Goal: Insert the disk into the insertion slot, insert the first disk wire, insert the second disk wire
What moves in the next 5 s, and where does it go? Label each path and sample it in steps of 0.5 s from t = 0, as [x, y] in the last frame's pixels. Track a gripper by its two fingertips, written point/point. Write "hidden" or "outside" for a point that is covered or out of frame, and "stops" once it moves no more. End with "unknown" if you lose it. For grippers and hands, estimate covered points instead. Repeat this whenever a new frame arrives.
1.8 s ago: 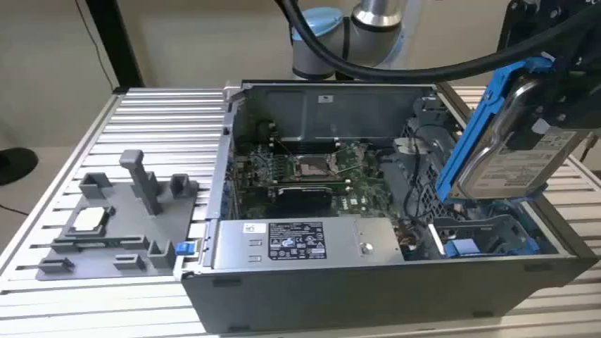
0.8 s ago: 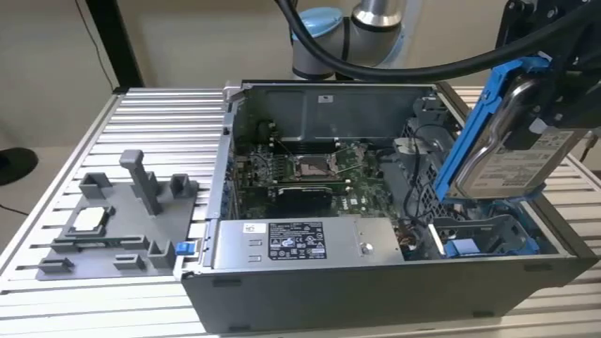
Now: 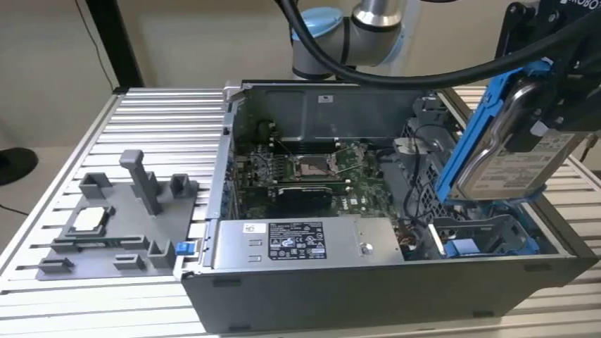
hard disk in blue caddy: [521, 138] [525, 141] [529, 144] [530, 146] [530, 148] [530, 149] [529, 152] [526, 156] [524, 161] [521, 165] [520, 170]
gripper: [508, 139]/[508, 139] [511, 143]/[511, 143] [515, 146]/[515, 146] [516, 148]/[516, 148] [514, 152]/[514, 152] [514, 152]/[514, 152] [513, 153]/[513, 153] [512, 155]/[512, 155] [508, 160]/[508, 160] [506, 167]/[506, 167] [505, 172]/[505, 172]

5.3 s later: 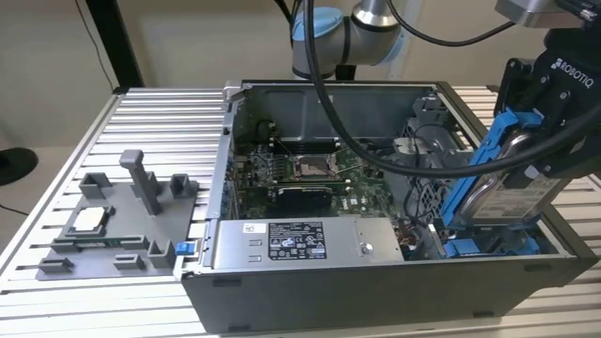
hard disk in blue caddy: [519, 173] [516, 178] [513, 184] [511, 189] [509, 193] [499, 207] [474, 239] [469, 245] stops
gripper: [505, 174]/[505, 174] [502, 180]/[502, 180] [498, 186]/[498, 186] [495, 191]/[495, 191] [491, 196]/[491, 196] [491, 197]/[491, 197] [478, 163]/[519, 221] [478, 163]/[519, 221] [481, 163]/[522, 220] [487, 161]/[529, 217] [495, 161]/[537, 216]

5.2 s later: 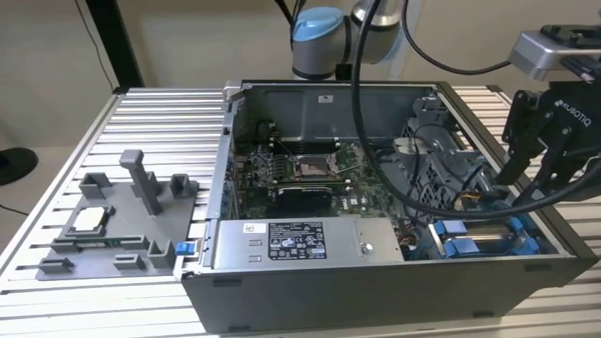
gripper: [498, 161]/[541, 216] [499, 162]/[542, 217] [497, 162]/[539, 217] [495, 162]/[534, 217] [493, 161]/[530, 214] [490, 162]/[526, 215] [486, 160]/[521, 211] [485, 161]/[519, 211] stops

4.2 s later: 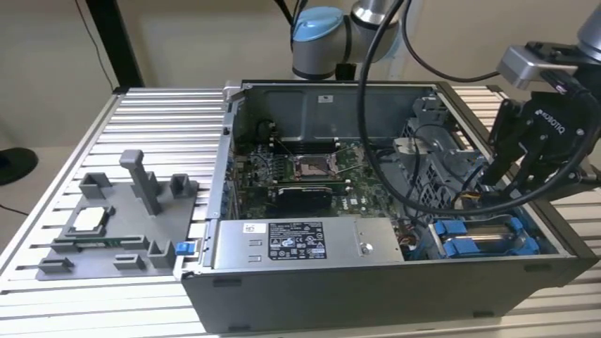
gripper: [483, 162]/[518, 213] [482, 163]/[518, 214] [480, 163]/[516, 213] [480, 163]/[515, 214] [479, 163]/[515, 214] [479, 164]/[515, 214] [479, 163]/[515, 214] [479, 163]/[516, 214] [489, 189]/[493, 196] stops

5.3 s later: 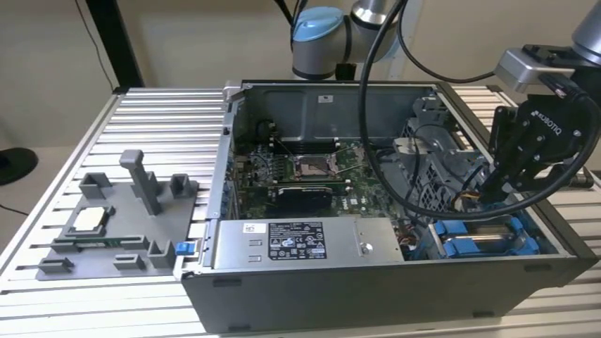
gripper: [490, 193]/[490, 193] [490, 194]/[490, 194] [493, 199]/[493, 199] [498, 205]/[498, 205] [501, 210]/[501, 210] [504, 214]/[504, 214] [508, 218]/[508, 218] stops

